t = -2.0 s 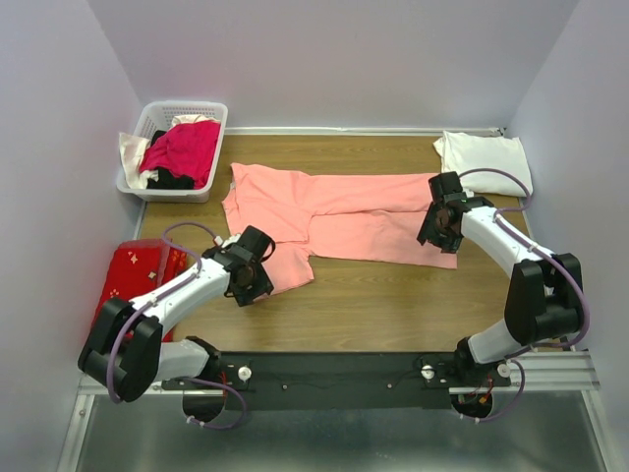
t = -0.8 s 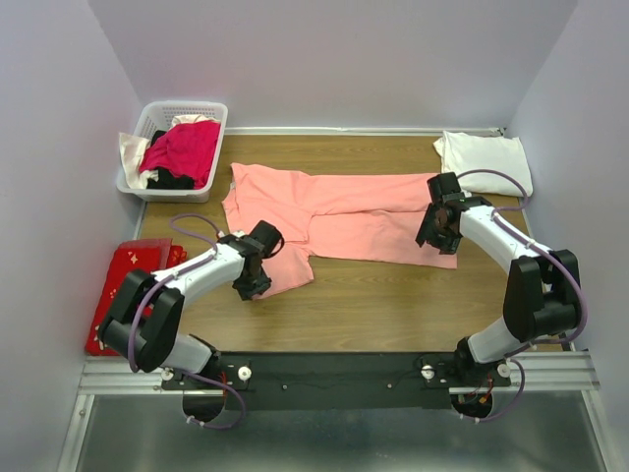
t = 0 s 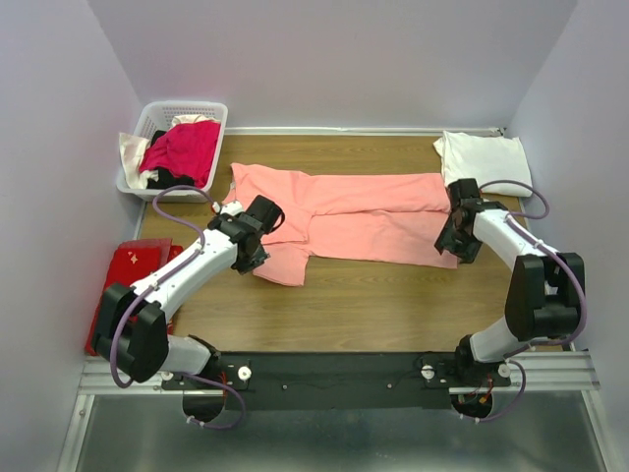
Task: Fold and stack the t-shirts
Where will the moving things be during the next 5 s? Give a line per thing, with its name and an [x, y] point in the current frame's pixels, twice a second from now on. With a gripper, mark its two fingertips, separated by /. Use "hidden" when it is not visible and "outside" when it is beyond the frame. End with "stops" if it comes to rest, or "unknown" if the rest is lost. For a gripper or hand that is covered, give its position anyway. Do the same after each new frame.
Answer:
robot's left gripper: [252, 267]/[252, 267] [249, 267]/[249, 267] [249, 268]/[249, 268] [242, 257]/[242, 257] [238, 253]/[238, 253] [240, 234]/[240, 234] [233, 208]/[233, 208] [236, 204]/[236, 204] [240, 199]/[240, 199] [234, 190]/[245, 188] [262, 198]/[276, 196]
robot's right gripper: [444, 253]/[460, 261] [444, 264]/[459, 271] [449, 259]/[449, 259] [452, 266]/[452, 266] [458, 264]/[458, 264] [455, 243]/[455, 243] [447, 234]/[447, 234] [444, 218]/[444, 218] [438, 203]/[448, 208] [441, 190]/[453, 196] [439, 195]/[450, 202]

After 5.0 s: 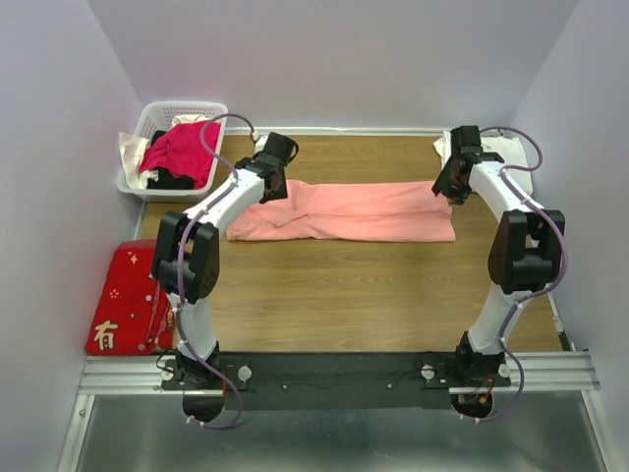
robot's left gripper: [262, 198]/[276, 196] [280, 215]/[293, 214] [274, 222]/[286, 221] [280, 221]/[280, 221] [287, 190]/[287, 190] [283, 184]/[289, 184] [272, 173]/[281, 172] [270, 208]/[278, 208] [280, 203]/[287, 203] [283, 191]/[291, 191] [276, 191]/[283, 191]

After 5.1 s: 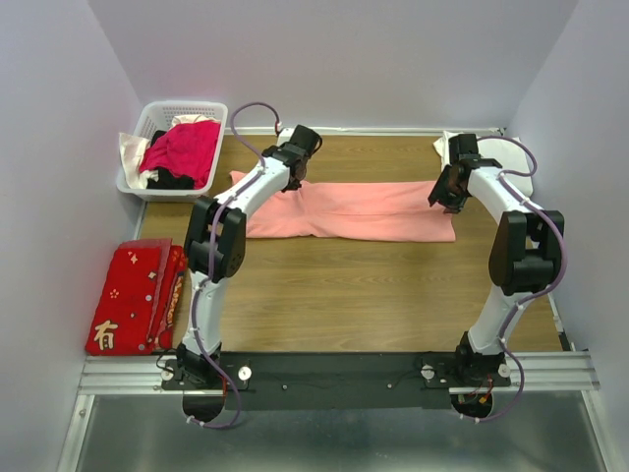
pink t-shirt: [339, 209] [339, 209] [339, 209] [341, 208] [351, 201] [355, 206] [360, 212] [363, 216] [363, 216] [360, 216] [352, 218]
robot's left gripper: [274, 187]/[282, 188] [271, 208]/[278, 208] [266, 208]/[273, 207] [267, 212]/[273, 211] [271, 189]/[276, 187] [275, 178]/[280, 176] [286, 165]/[291, 164] [275, 125]/[281, 124] [262, 130]/[269, 129] [260, 138]/[266, 137] [259, 134]/[265, 133]
robot's right gripper: [433, 205]/[444, 211] [427, 211]/[438, 216] [424, 206]/[435, 211] [424, 207]/[435, 211] [426, 215]/[437, 220] [424, 233]/[435, 239] [424, 256]/[435, 262] [433, 240]/[445, 247] [420, 248]/[431, 253] [410, 275]/[422, 280] [385, 286]/[397, 289]

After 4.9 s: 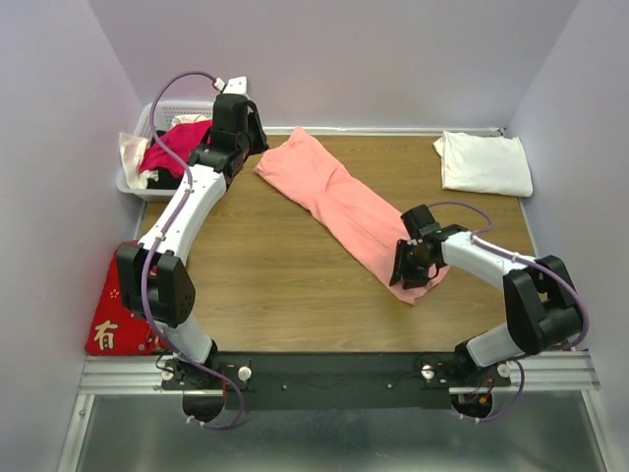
pink t-shirt: [354, 216] [345, 229] [346, 242] [346, 241] [346, 240] [347, 235] [348, 223] [348, 223] [342, 228] [322, 238] [328, 234]
robot's left gripper: [258, 138]/[265, 137] [275, 143]/[281, 142] [317, 180]/[323, 180] [313, 189]/[318, 189] [302, 197]/[307, 196] [309, 184]/[315, 184] [324, 166]/[331, 166] [326, 121]/[337, 121] [307, 105]/[319, 106] [282, 118]/[295, 117] [271, 157]/[283, 156]
robot's right gripper: [391, 284]/[403, 287] [358, 311]/[370, 312] [339, 320]/[351, 320] [318, 323]/[329, 320] [324, 293]/[337, 289] [339, 282]/[353, 278] [354, 293]/[368, 289] [358, 305]/[371, 300] [344, 317]/[356, 313] [297, 324]/[308, 322] [316, 305]/[328, 301]

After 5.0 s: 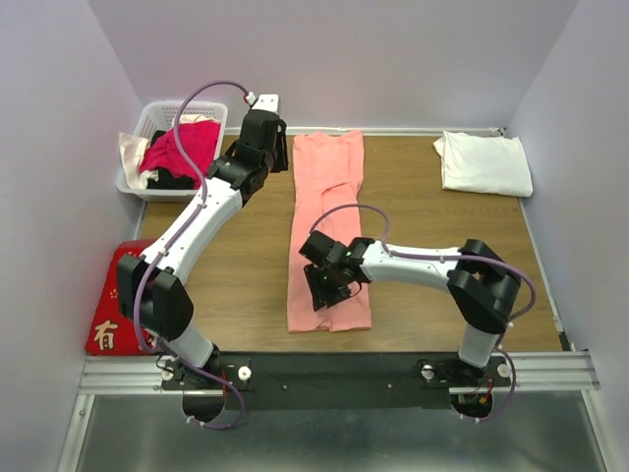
pink t-shirt: [328, 234] [328, 234] [328, 234] [328, 234] [328, 234] [328, 234] [329, 235] [327, 250] [324, 231] [324, 216] [324, 207]
robot's left gripper: [271, 155]/[284, 155] [259, 204]/[271, 202] [280, 273]/[292, 272] [298, 305]/[310, 305] [282, 323]/[295, 322] [287, 326]/[297, 325] [295, 326]/[295, 326] [299, 349]/[299, 349] [301, 311]/[301, 311] [289, 260]/[289, 260] [290, 223]/[290, 223]
robot's right gripper: [315, 308]/[327, 304] [332, 286]/[345, 284] [362, 301]/[379, 301] [364, 310]/[381, 310] [357, 314]/[374, 314] [358, 318]/[372, 318] [365, 320]/[365, 320] [370, 328]/[370, 328] [357, 288]/[357, 288] [365, 257]/[365, 257] [362, 222]/[362, 222]

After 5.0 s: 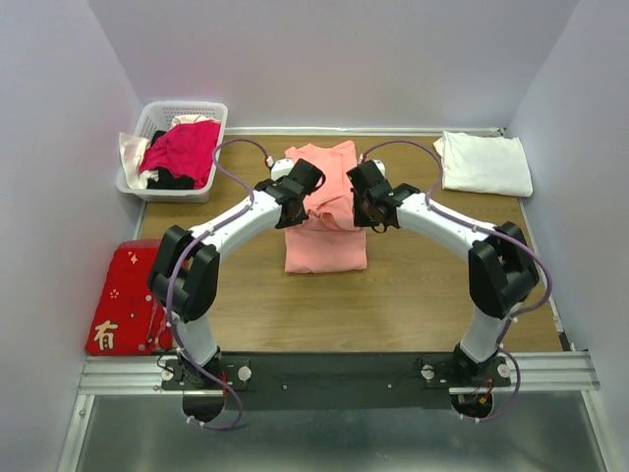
pink t-shirt: [324, 207] [320, 203] [320, 204] [320, 204] [320, 204] [320, 204] [320, 204] [329, 215] [334, 223] [338, 221] [336, 206]
robot's left gripper: [289, 221]/[289, 221] [276, 186]/[283, 185] [276, 194]/[284, 193] [275, 243]/[283, 243] [283, 257]/[291, 256] [285, 259]/[293, 259] [290, 256]/[291, 256] [283, 259]/[283, 259] [285, 258]/[285, 258] [291, 245]/[291, 245] [291, 200]/[291, 200]
robot's right gripper: [361, 221]/[361, 221] [351, 188]/[366, 188] [358, 194]/[371, 194] [358, 233]/[371, 234] [354, 248]/[369, 248] [352, 252]/[367, 252] [354, 252]/[354, 252] [364, 265]/[364, 265] [372, 269]/[372, 269] [378, 263]/[378, 263] [376, 212]/[376, 212]

